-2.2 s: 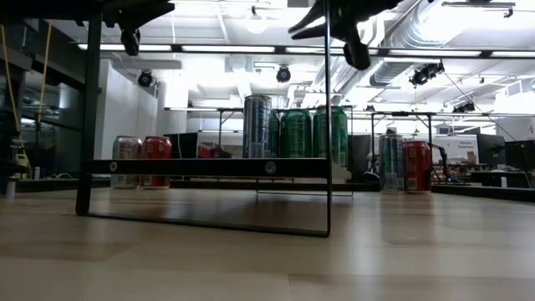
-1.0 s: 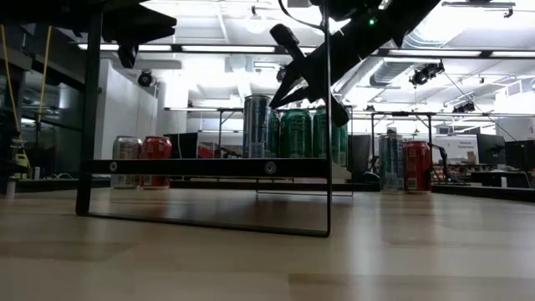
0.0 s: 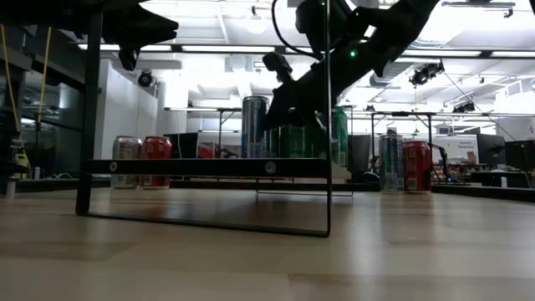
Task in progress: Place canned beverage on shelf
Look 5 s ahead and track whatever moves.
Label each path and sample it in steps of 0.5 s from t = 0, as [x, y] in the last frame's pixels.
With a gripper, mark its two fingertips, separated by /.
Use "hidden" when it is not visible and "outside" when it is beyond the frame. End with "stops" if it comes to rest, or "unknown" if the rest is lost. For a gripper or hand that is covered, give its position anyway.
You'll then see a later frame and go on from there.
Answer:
robot's left gripper: [177, 34]/[177, 34] [177, 34]/[177, 34] [178, 20]/[178, 20] outside outside outside outside outside stops
robot's right gripper: [264, 128]/[264, 128] [257, 116]/[257, 116] [301, 8]/[301, 8] outside outside outside [339, 47]/[351, 54] [370, 115]/[396, 119] [376, 139]/[403, 140] [375, 138]/[402, 140] [381, 139]/[398, 140]

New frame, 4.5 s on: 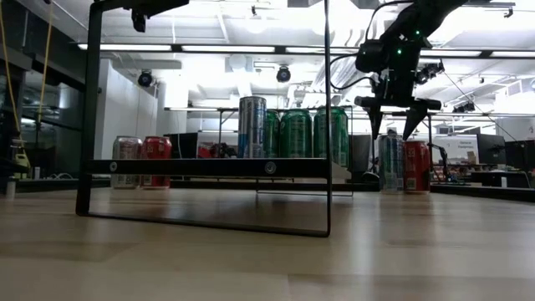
slim silver and blue can: [391, 163] [394, 160] [397, 157] [399, 149] [367, 104] [320, 92] [299, 116] [289, 124] [286, 127] stops
robot's left gripper: [190, 0]/outside [190, 0]/outside [190, 1]/outside [191, 5]/[191, 0] [196, 13]/[197, 8] stops
robot's right gripper: [375, 138]/[402, 140] [381, 139]/[398, 140] [381, 137]/[397, 138] [388, 114]/[401, 119] [374, 70]/[378, 86] [311, 44]/[321, 57] [288, 82]/[299, 88] [283, 88]/[296, 94] [277, 97]/[292, 103] [274, 97]/[292, 104] [277, 65]/[291, 74]

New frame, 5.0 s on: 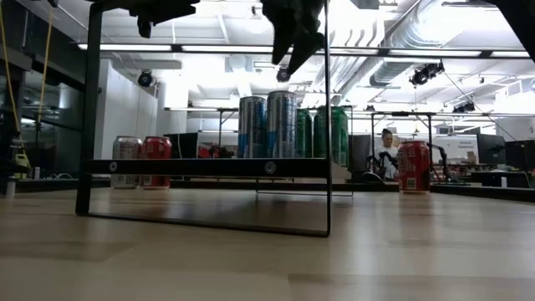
robot's left gripper: [196, 10]/[197, 5] [195, 17]/[196, 12] [195, 13]/[196, 8] [196, 11]/[196, 5] [196, 10]/[196, 5] [196, 9]/[196, 4] [196, 6]/[196, 1] [196, 5]/outside [196, 4]/outside outside outside
robot's right gripper: [277, 65]/[291, 74] [325, 56]/[328, 61] [326, 44]/[326, 45] [304, 53]/[305, 53] [293, 54]/[293, 54] [286, 88]/[286, 88] [282, 116]/[282, 116] [283, 118]/[283, 118] [280, 111]/[280, 111] outside outside

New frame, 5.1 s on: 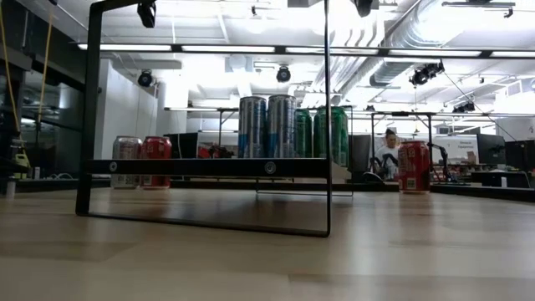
robot's right gripper: outside outside outside outside outside [315, 3]/[315, 3] [320, 21]/[320, 21] [320, 25]/[320, 25] [320, 25]/[320, 25] [321, 27]/[321, 27] [323, 31]/[323, 31]

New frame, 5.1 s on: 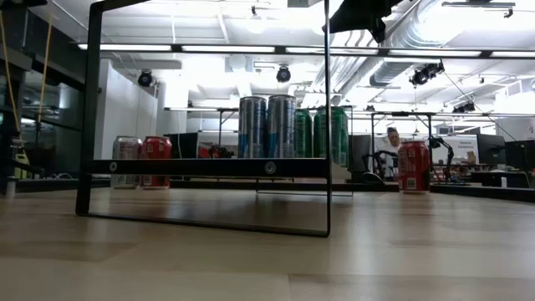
slim silver and blue can: hidden hidden hidden hidden hidden [158, 59] [208, 83] [231, 101] [231, 110] [232, 119] [232, 119]
robot's left gripper: outside outside outside outside [54, 19]/[42, 6] [156, 50]/[159, 45] [197, 72]/[199, 64] [235, 89]/[233, 84] [238, 96]/[232, 92] [240, 79]/[236, 73] [230, 28]/[234, 8]
robot's right gripper: [323, 31]/[323, 31] [323, 31]/[323, 31] [323, 31]/[323, 31] [323, 32]/[323, 32] [323, 32]/[323, 32] [324, 32]/[324, 32] [323, 27]/[323, 27] [324, 30]/[324, 30] [324, 31]/[324, 31] [324, 31]/[324, 31] [317, 11]/[317, 13]

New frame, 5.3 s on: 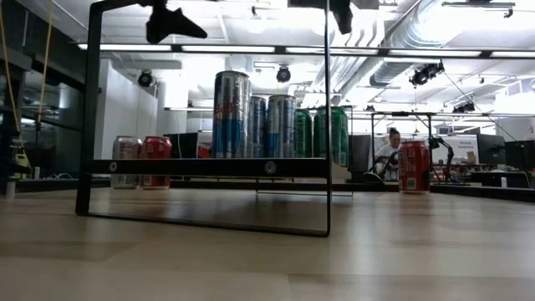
slim silver and blue can: [232, 119] [232, 119] [231, 119] [232, 119] [237, 119] [243, 119] [246, 120] [246, 120] [246, 120] [252, 118] [262, 115]
robot's left gripper: [207, 36]/[213, 10] outside stops
robot's right gripper: outside/[290, 4] [244, 15]/[252, 42] [230, 55]/[238, 70] [235, 72]/[234, 83] [236, 72]/[234, 84] [244, 56]/[237, 71] [233, 24]/[236, 48] [218, 49]/[230, 72] [226, 46]/[237, 68] [221, 56]/[233, 78] [257, 52]/[254, 75]

